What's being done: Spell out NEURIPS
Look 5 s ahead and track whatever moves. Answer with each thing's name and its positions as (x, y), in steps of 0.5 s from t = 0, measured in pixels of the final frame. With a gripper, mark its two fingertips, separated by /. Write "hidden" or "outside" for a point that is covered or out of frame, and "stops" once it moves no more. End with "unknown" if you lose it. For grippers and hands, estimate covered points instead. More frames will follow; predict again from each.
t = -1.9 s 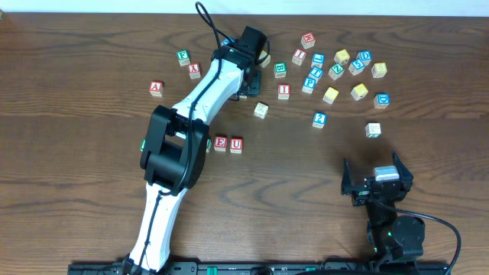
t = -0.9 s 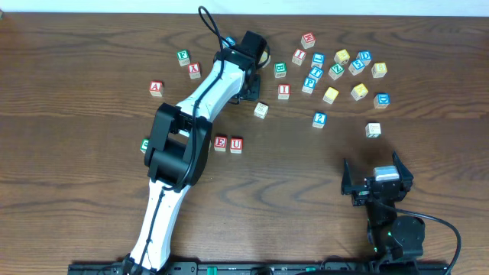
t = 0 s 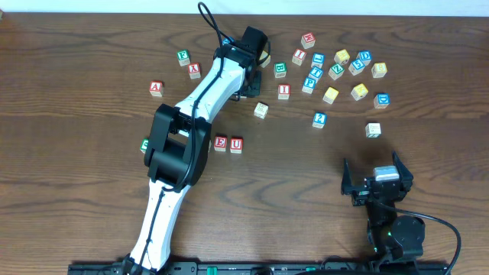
robot's left gripper: (235, 87)/(247, 88) (235, 88)/(245, 90) (232, 75)/(243, 77) (241, 93)/(250, 95) (256, 120)/(264, 123) (248, 136)/(256, 138) (250, 136)/(258, 137) (251, 143)/(259, 144) stops

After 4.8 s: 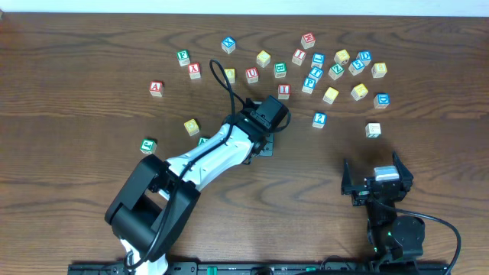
robot's left gripper: (250, 142)/(258, 143) (249, 143)/(257, 144) (249, 144)/(257, 145) (248, 144)/(259, 145) (247, 144)/(259, 145) (245, 144)/(260, 146) (245, 144)/(260, 146) (250, 134)/(265, 136) (249, 114)/(267, 117) (216, 108)/(235, 109) (172, 101)/(194, 101)

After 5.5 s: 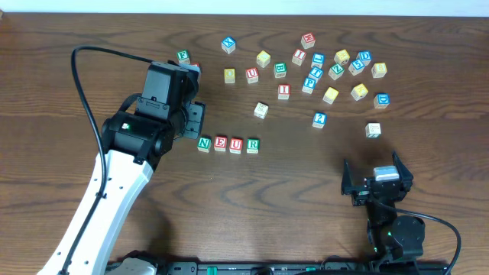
robot's left gripper: (175, 103)/(198, 109) (156, 99)/(180, 104) (151, 96)/(188, 104) (145, 93)/(182, 101) (139, 97)/(176, 102) stops
robot's right gripper: (346, 159)/(389, 152) (340, 160)/(381, 152) (334, 89)/(377, 76) (305, 45)/(339, 37) (277, 61)/(315, 48) (286, 63)/(323, 58) (267, 83)/(291, 79) (268, 86)/(293, 84) (269, 86)/(293, 86) (274, 90)/(296, 90) (271, 90)/(294, 93)

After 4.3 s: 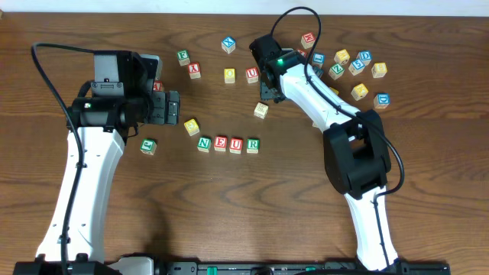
robot's right gripper: (273, 91)/(296, 91) (272, 91)/(294, 92) (276, 89)/(298, 91) (278, 89)/(292, 91) (282, 90)/(289, 90) (282, 90)/(289, 90) (282, 89)/(289, 90) (292, 79)/(298, 80) (275, 92)/(282, 92) (282, 115)/(289, 115) (283, 139)/(289, 139)

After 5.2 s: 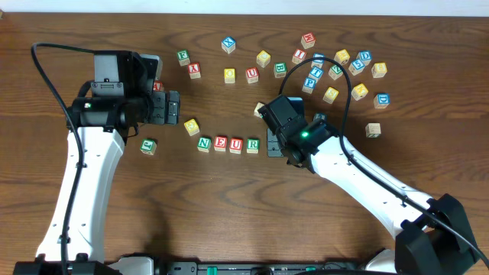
robot's right gripper: (281, 141)/(287, 141) (280, 142)/(286, 142) (279, 143)/(285, 143) (276, 144)/(282, 144) (271, 145)/(277, 145) (268, 147)/(274, 147) stops

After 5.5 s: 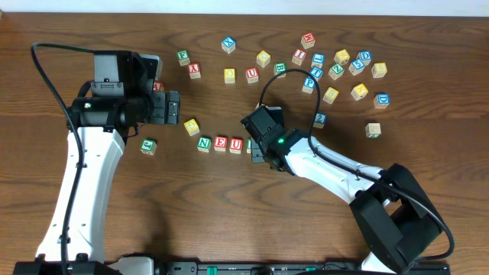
robot's right gripper: (264, 147)/(270, 147) (265, 148)/(271, 147) (264, 148)/(271, 147) (262, 148)/(273, 147) (261, 148)/(275, 147) (261, 147)/(276, 146) (262, 147)/(276, 146) (264, 146)/(278, 145) (263, 140)/(276, 138) (257, 105)/(272, 104) (286, 57)/(307, 61)

